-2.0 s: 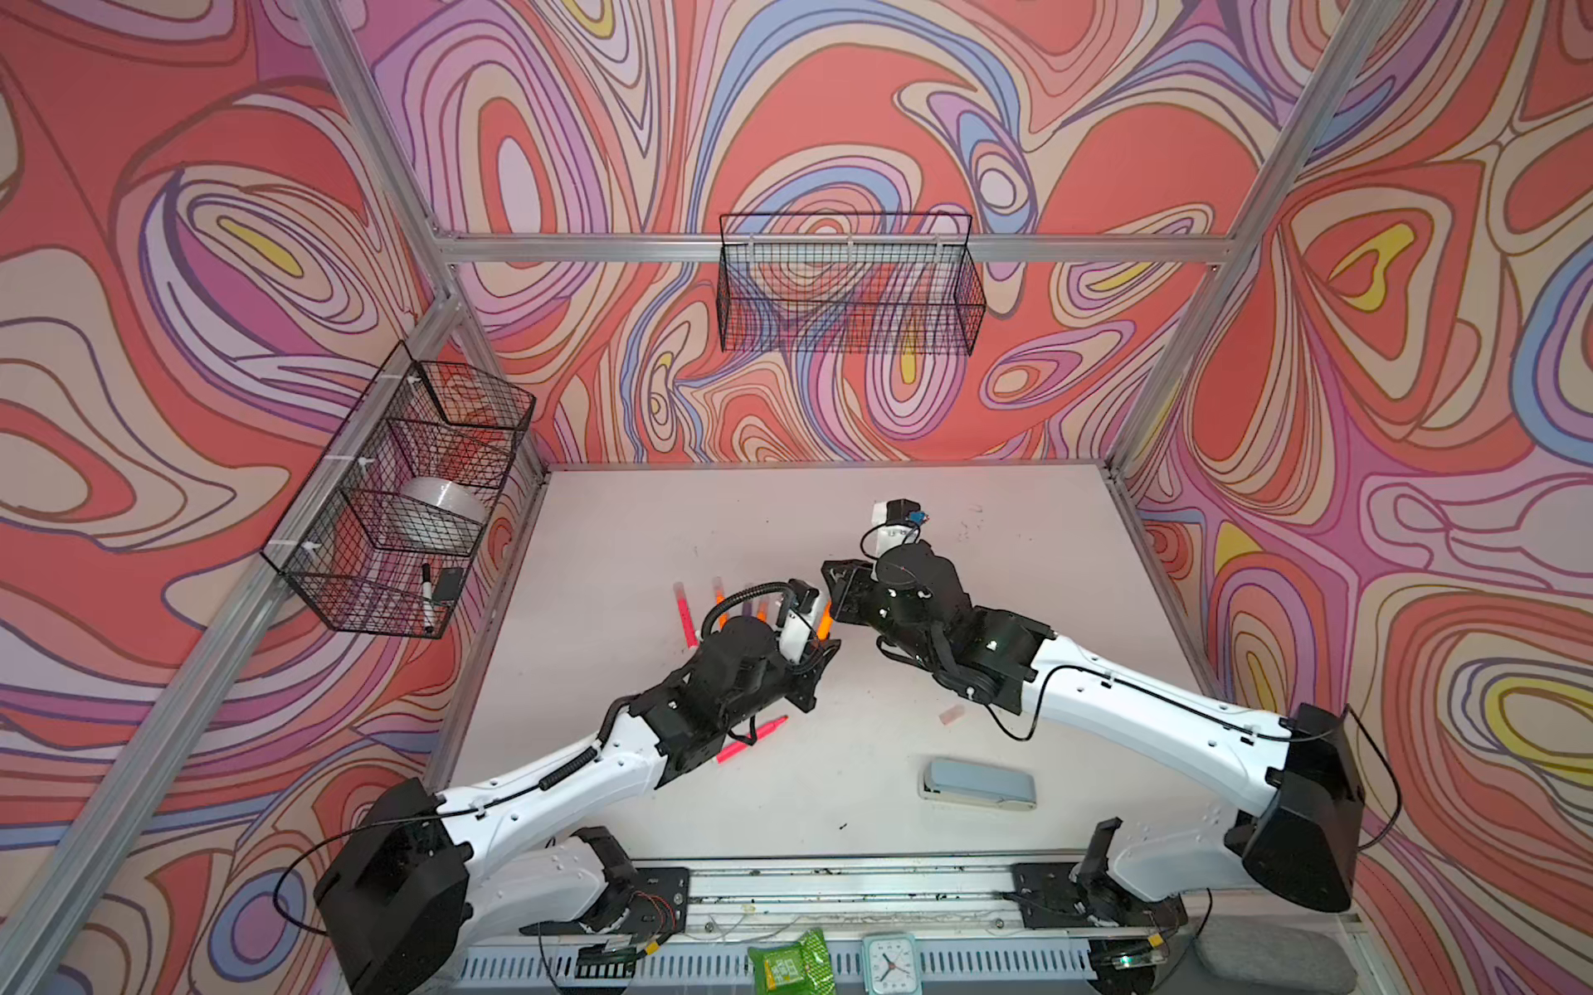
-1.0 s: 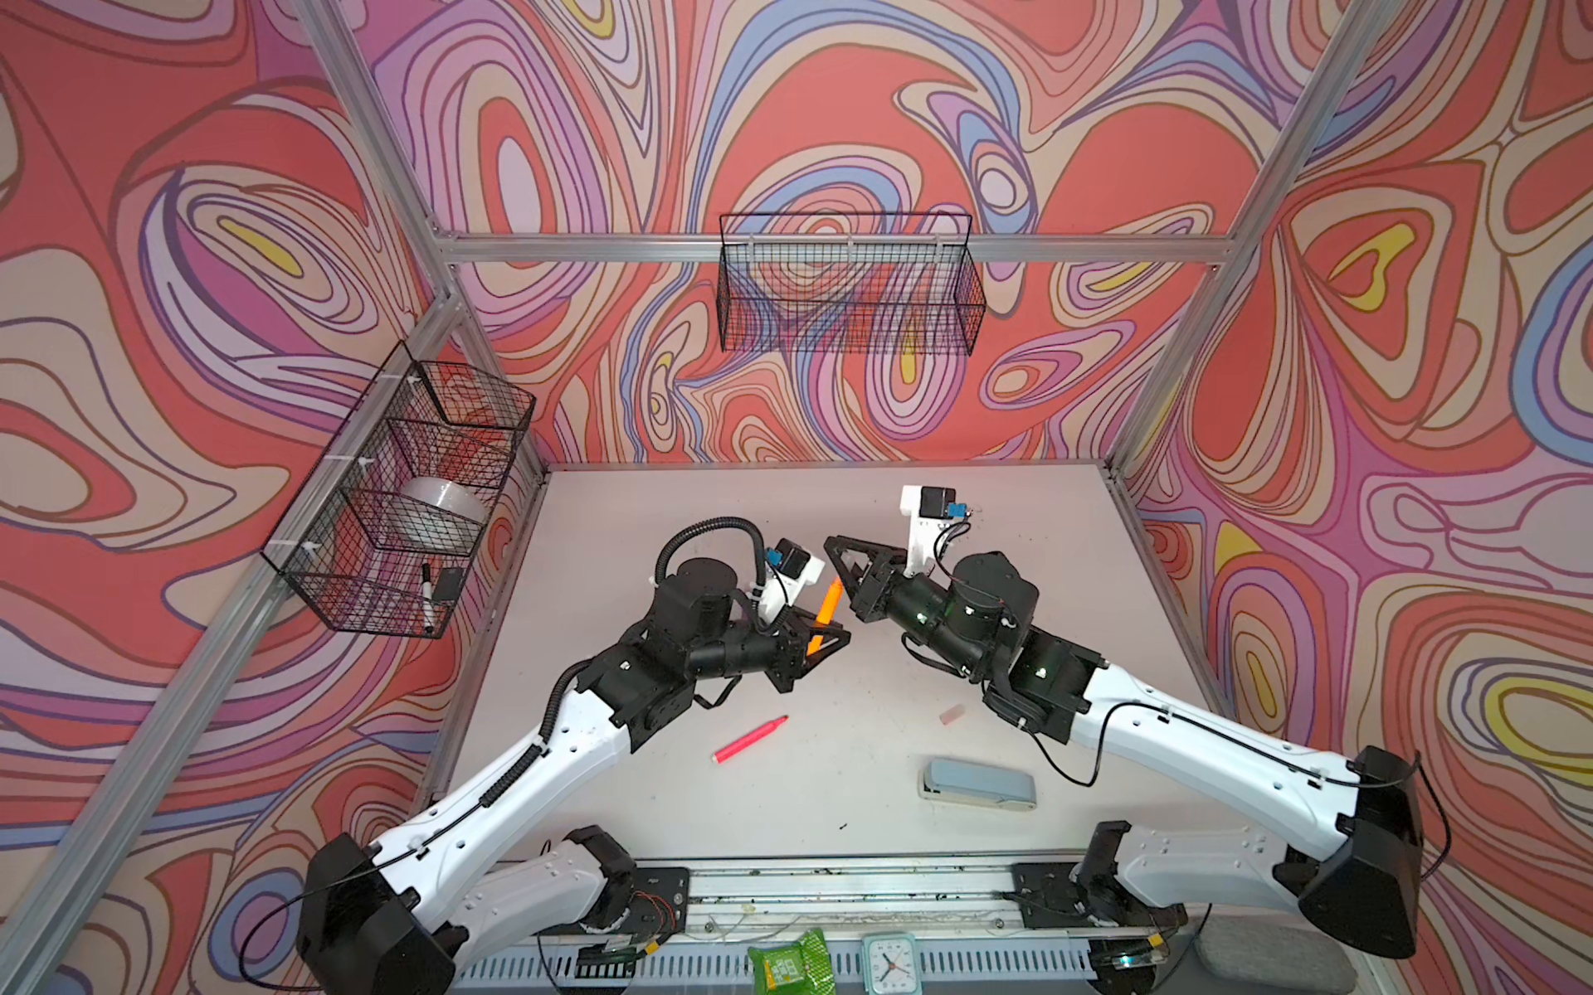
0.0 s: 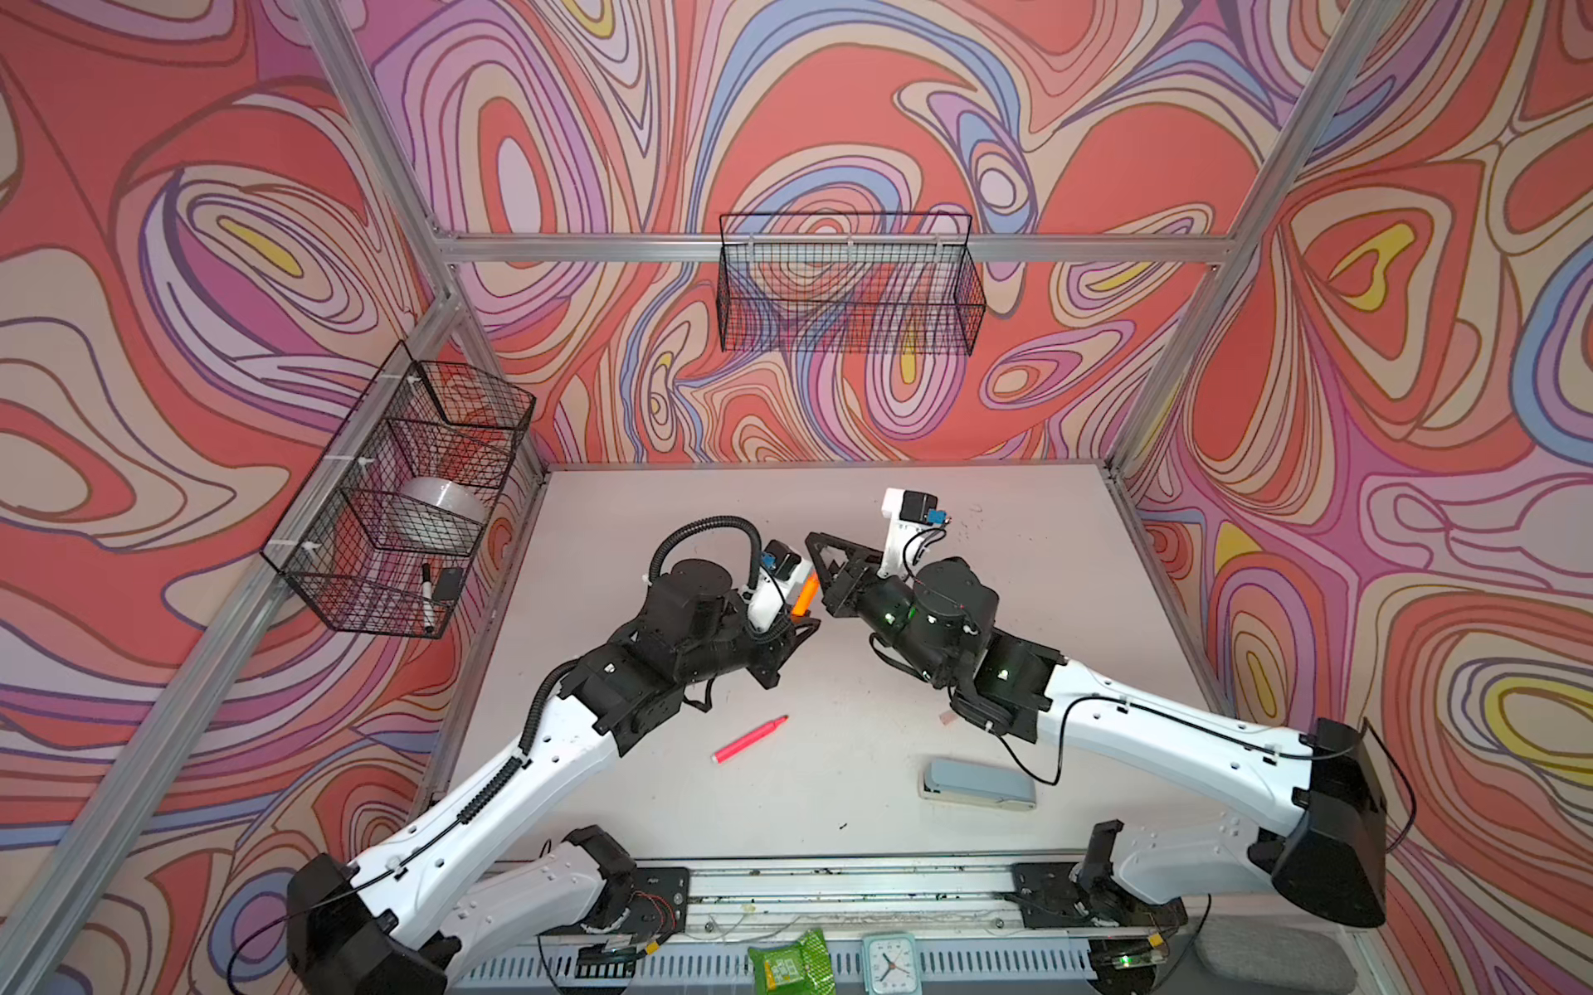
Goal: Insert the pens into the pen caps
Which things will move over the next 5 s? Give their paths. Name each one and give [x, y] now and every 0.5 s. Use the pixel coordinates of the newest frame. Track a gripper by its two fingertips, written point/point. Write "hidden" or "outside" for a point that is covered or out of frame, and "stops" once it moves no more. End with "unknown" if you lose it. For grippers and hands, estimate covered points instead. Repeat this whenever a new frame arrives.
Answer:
orange pen: [799, 607] [805, 631] [806, 635] [806, 630] [800, 578] hidden hidden hidden [782, 634] hidden [782, 634]
translucent orange pen cap: hidden hidden hidden hidden [811, 532] hidden hidden hidden hidden hidden [787, 602]
robot's left gripper: [810, 614]/[816, 619] [825, 640]/[830, 647] [830, 645]/[833, 652] [833, 644]/[836, 650] [820, 595]/[825, 600] [778, 623]/[784, 624] [779, 628]/[786, 630] [779, 632]/[785, 634] [771, 635]/[791, 640] [765, 616]/[801, 626] [726, 714]/[766, 726]
robot's right gripper: [806, 544]/[810, 544] [809, 564]/[811, 562] [807, 571]/[808, 568] [815, 573]/[817, 570] [786, 587]/[806, 577] [862, 596]/[903, 596] [872, 624]/[913, 631] stops

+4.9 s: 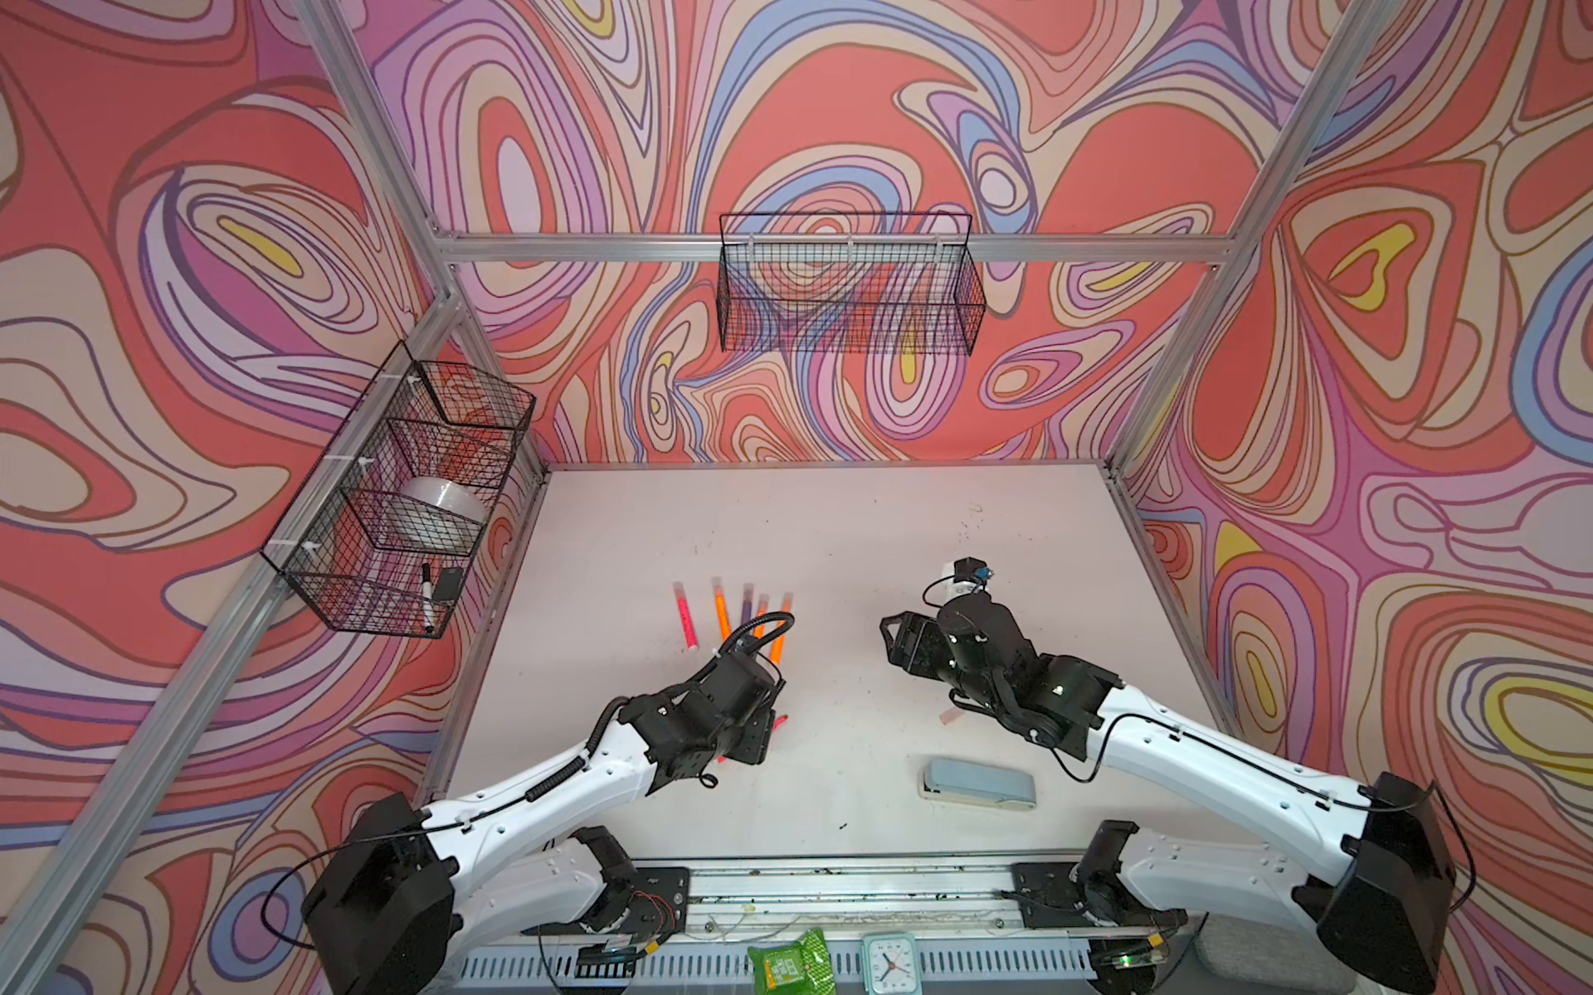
pink pen: [752, 739] [752, 739] [752, 739] [752, 741] [753, 746] [754, 748] [772, 724] [815, 668] [828, 652] stops
robot's left gripper: [727, 713]/[766, 724] [730, 722]/[768, 733] [736, 732]/[762, 739] [749, 734]/[757, 736] [737, 742]/[758, 746] [740, 753]/[756, 756] [760, 730]/[763, 731] [814, 661]/[818, 662] [825, 662]/[829, 663] stops
robot's right gripper: [883, 623]/[923, 633] [882, 625]/[923, 636] [884, 624]/[925, 634] [884, 623]/[924, 634] [880, 624]/[920, 635] [878, 626]/[917, 636] [875, 625]/[912, 635] [838, 632]/[866, 637] [822, 639]/[839, 643] [823, 646]/[827, 646] [816, 642]/[820, 643]

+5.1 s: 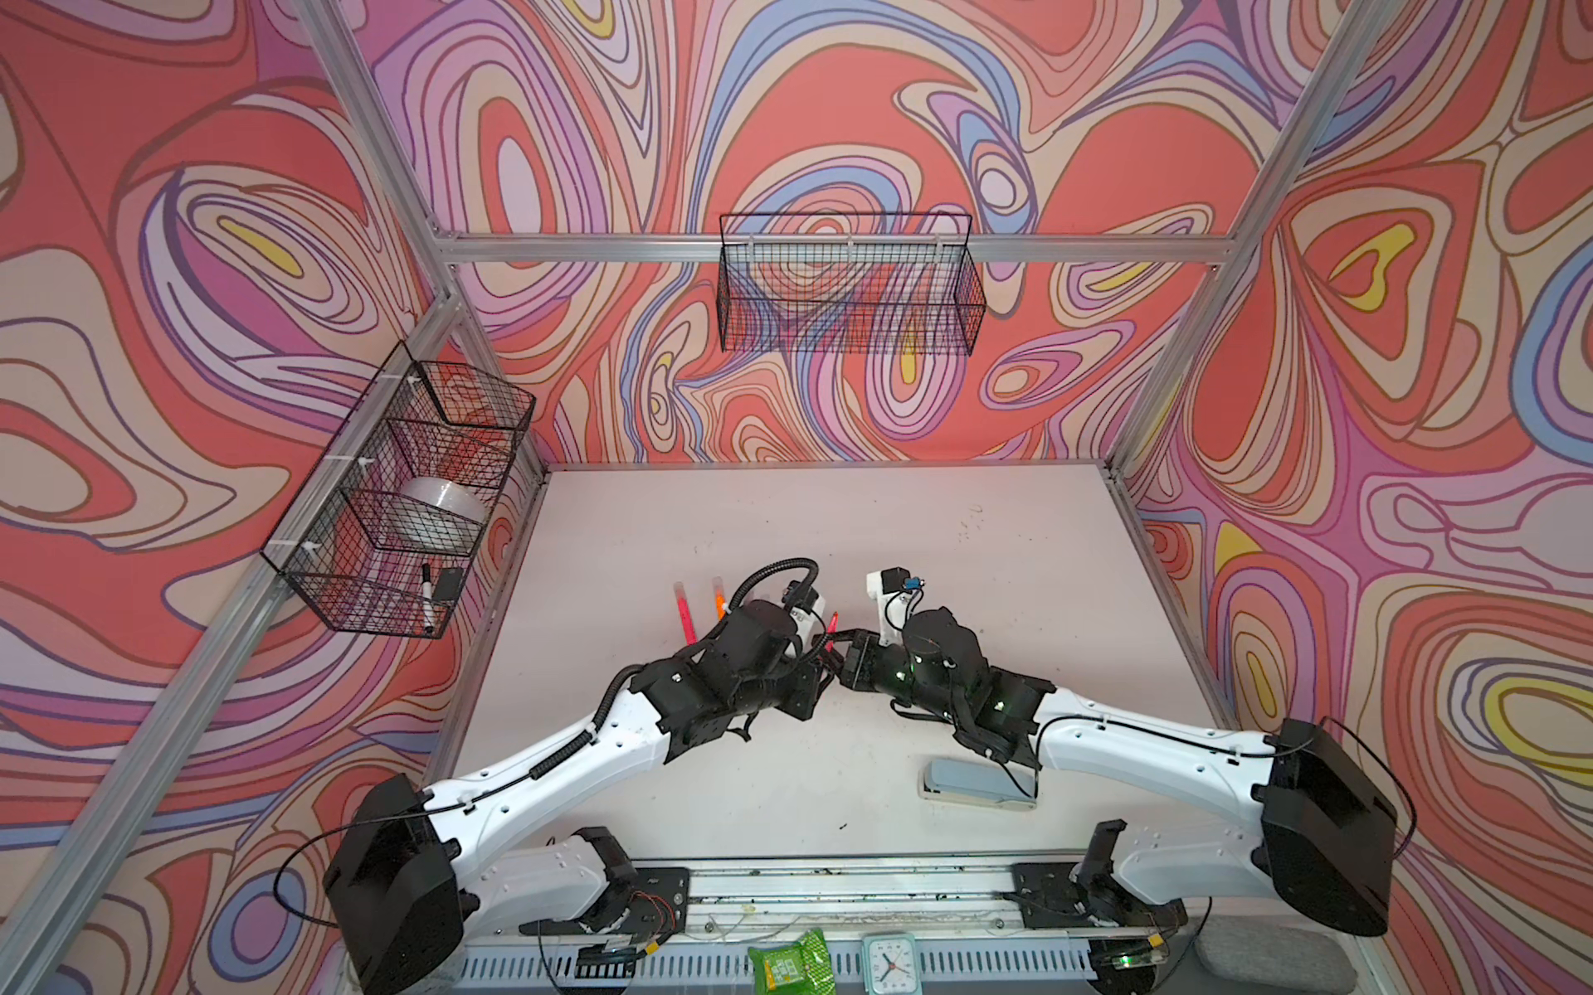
pink pen: [824, 649] [810, 633] [797, 618] [769, 590] [737, 559] [738, 583] [750, 608] stops
robot's left gripper: [816, 666]/[834, 674] [820, 666]/[831, 670] [816, 652]/[823, 655] [781, 559]/[788, 560] [757, 525]/[764, 527] [734, 611]/[742, 614] [748, 614]/[754, 617] [757, 635]/[763, 638] stops
robot's right gripper: [814, 641]/[818, 642] [810, 639]/[814, 640] [803, 630]/[826, 634] [867, 561]/[899, 577] [885, 496]/[920, 520] [946, 634]/[985, 657] [938, 678]/[971, 700] [945, 703]/[974, 723] [952, 705]/[972, 721] [937, 707]/[955, 721] [939, 712]/[953, 723]

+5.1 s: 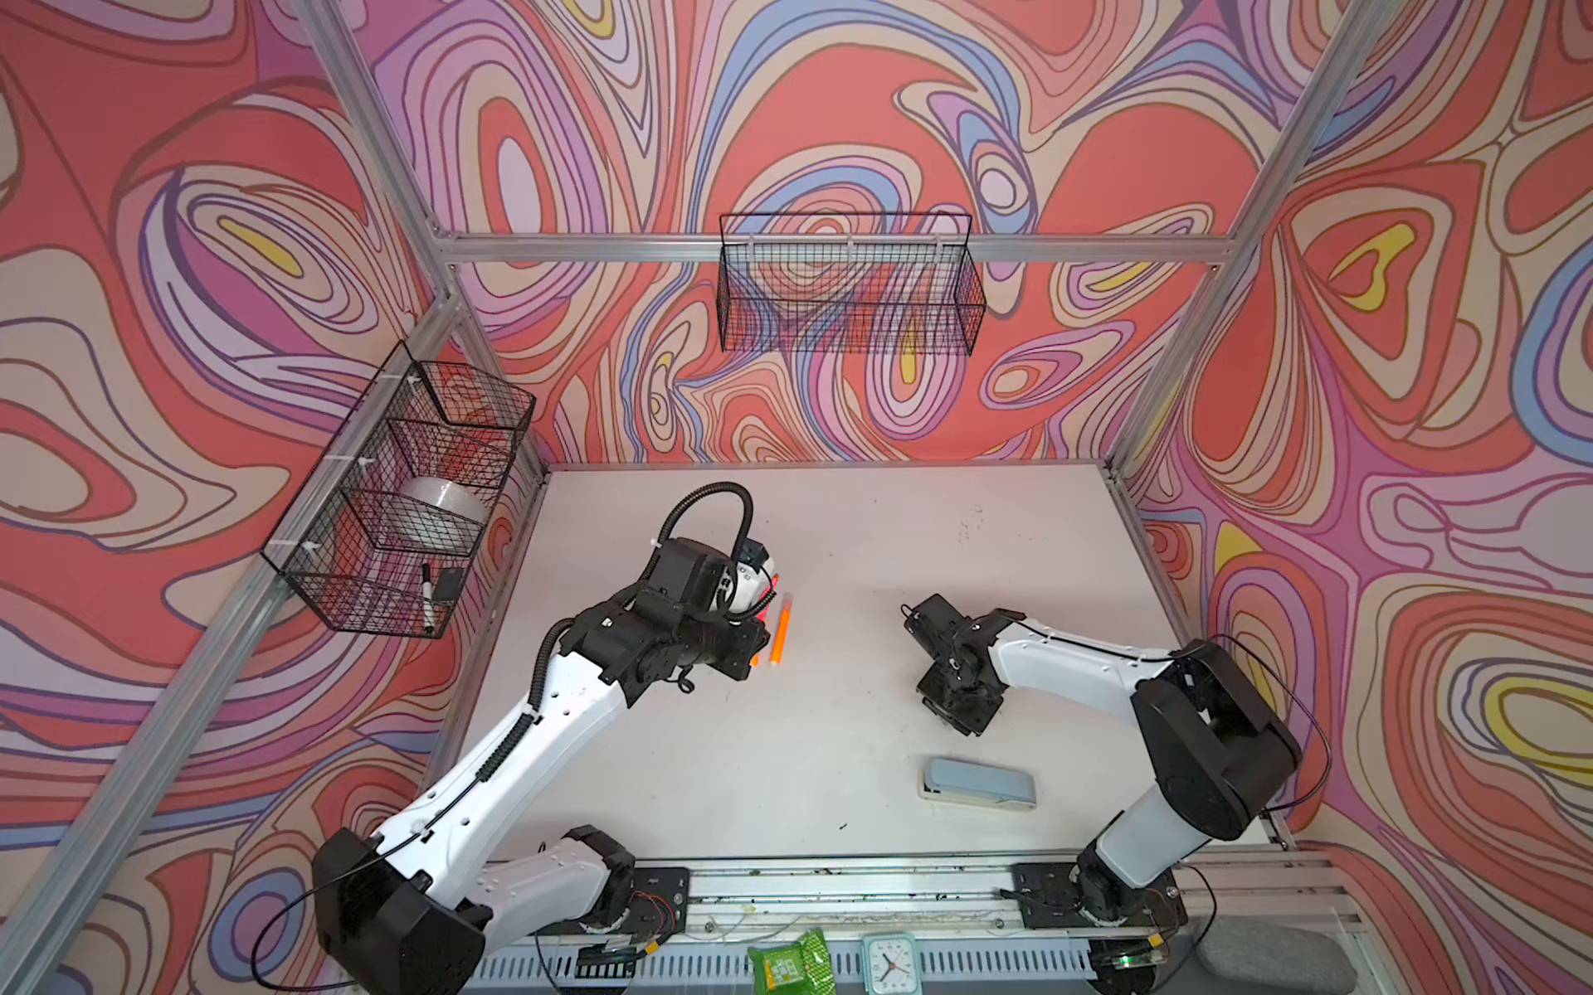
pink pen: [754, 607] [754, 607] [754, 607] [758, 605] [777, 596] [795, 586] [802, 579] [806, 572] stops
robot's left gripper: [759, 635]/[766, 638] [760, 636]/[766, 640] [761, 637]/[767, 640] [762, 636]/[769, 640] [781, 606]/[788, 609] [806, 610]/[813, 611] [813, 610]/[819, 611] [818, 599]/[824, 600] stops
robot's right gripper: [939, 712]/[953, 723] [942, 713]/[954, 723] [943, 713]/[955, 722] [948, 710]/[953, 713] [916, 599]/[921, 603] [876, 492]/[881, 495] [832, 510]/[836, 513] [825, 514]/[829, 517] stops

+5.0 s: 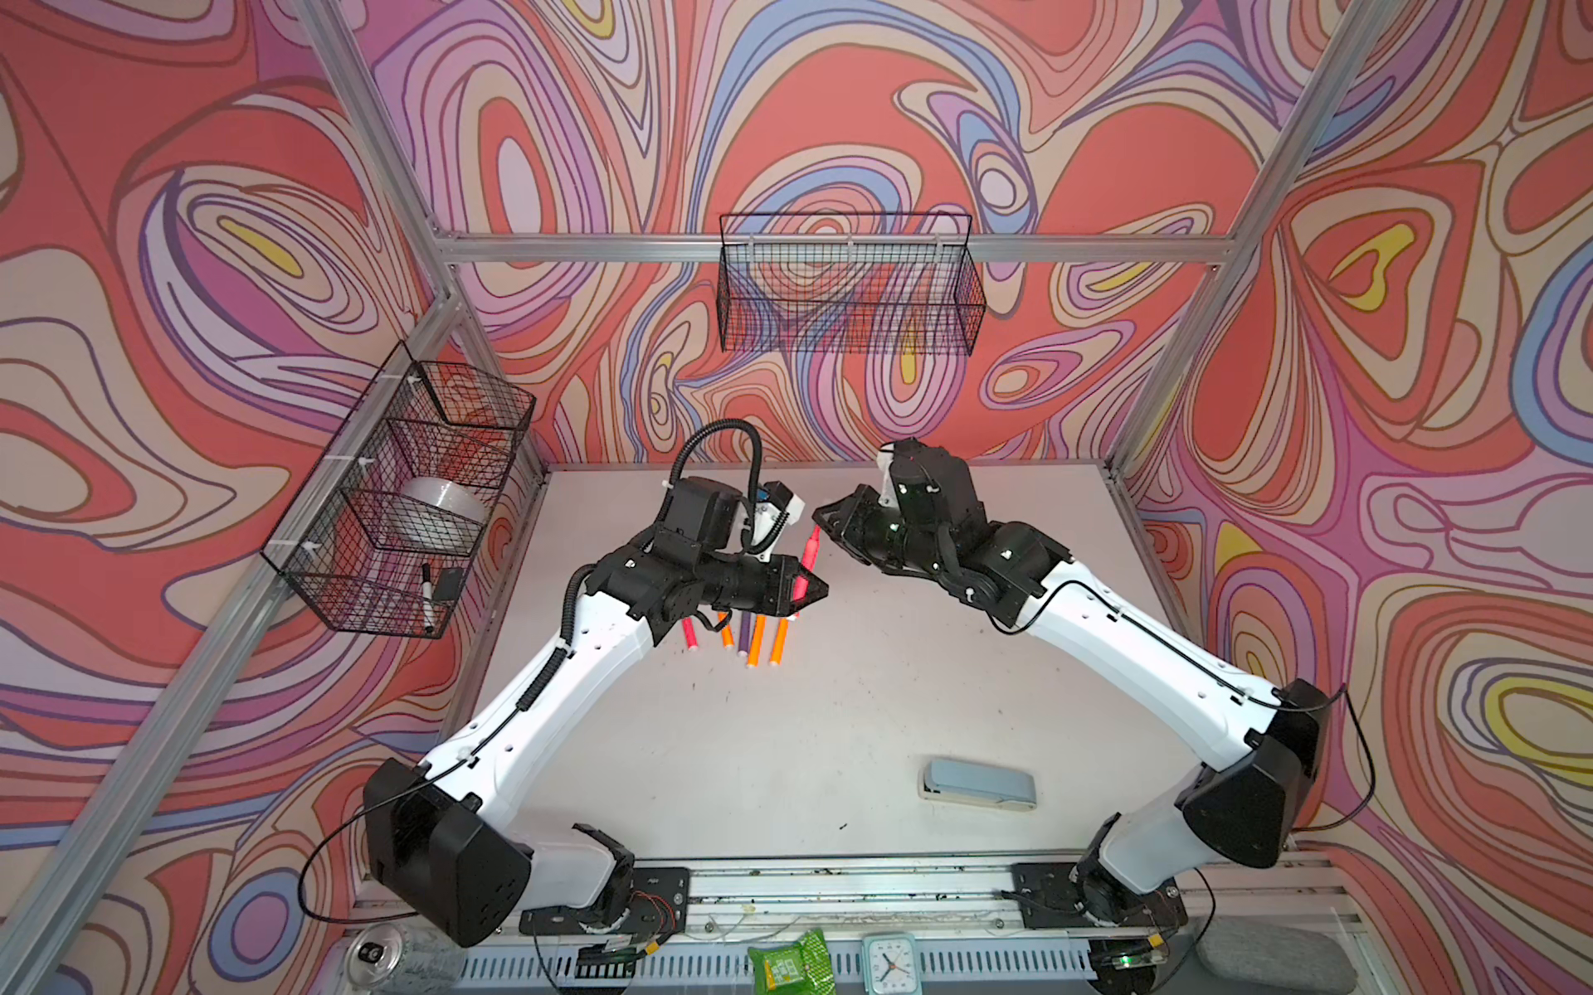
pink pen: [806, 562] [804, 555] [808, 557] [795, 545] [787, 547] [784, 555] [784, 555] [787, 555] [787, 556] [786, 550] [784, 533]
robot's left gripper: [820, 590]/[825, 591] [821, 579]/[826, 579] [829, 579]/[833, 580] [809, 567]/[815, 568] [795, 576]/[800, 578] [794, 579]/[801, 582] [796, 580]/[802, 584] [796, 580]/[802, 583] [798, 580]/[804, 583] [801, 575]/[808, 577] [797, 552]/[804, 555]
robot's right gripper: [817, 514]/[821, 518] [808, 515]/[812, 517] [818, 517]/[822, 519] [816, 536]/[842, 551] [819, 461]/[836, 479] [797, 482]/[806, 491] [793, 482]/[802, 490] [795, 488]/[800, 493] [788, 497]/[794, 502] [792, 497]/[796, 500] [789, 475]/[794, 478]

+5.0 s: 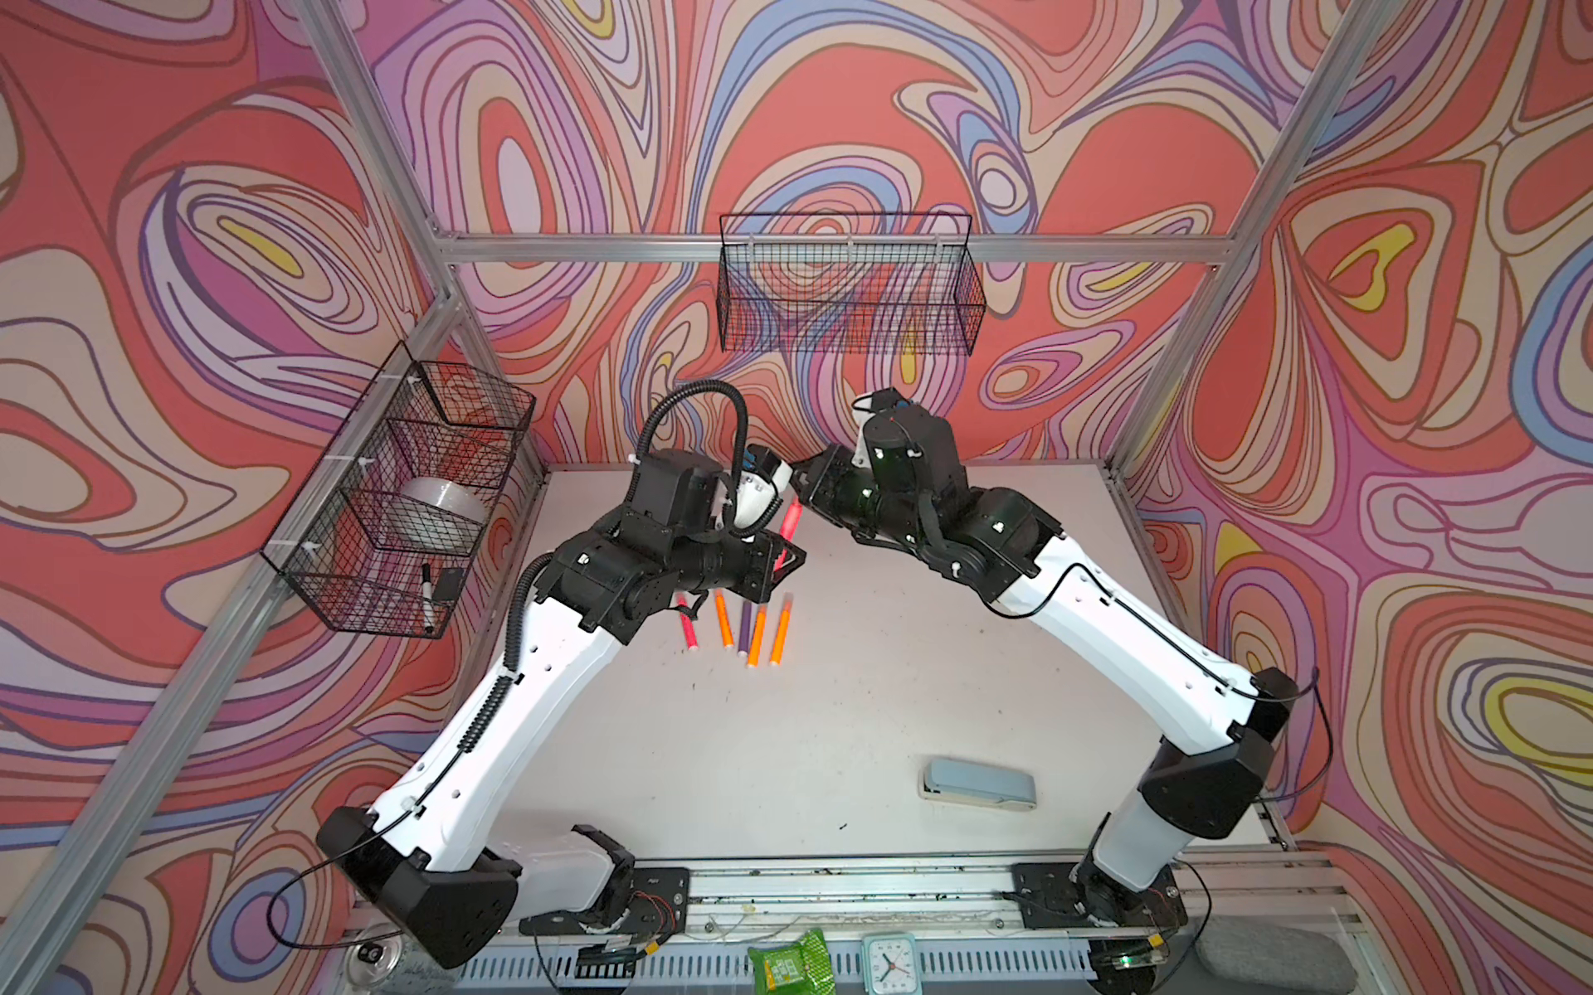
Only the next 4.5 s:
pink pen: [784, 532] [794, 535] [796, 530] [773, 566] [793, 622] [811, 636] [837, 647] [872, 657] [898, 663] [916, 668]
translucent pink pen cap: hidden hidden [811, 490] [783, 529] [805, 596] [824, 607] [847, 616] [880, 624] [903, 631] [921, 636]
robot's left gripper: [793, 550]/[800, 553] [803, 554]/[809, 556] [813, 549]/[819, 552] [773, 590]/[780, 592] [795, 652]/[802, 653] [812, 649]/[818, 650] [785, 617]/[835, 624] [660, 549]/[732, 552] [585, 657]/[653, 652] [587, 630]/[647, 621]
robot's right gripper: [787, 474]/[791, 478] [796, 479]/[800, 482] [802, 470]/[811, 477] [848, 511]/[897, 547] [921, 501]/[980, 539] [921, 504]/[984, 533] [914, 487]/[980, 500] [1003, 600]/[1067, 607] [996, 626]/[1056, 625] [1001, 570]/[1055, 573]

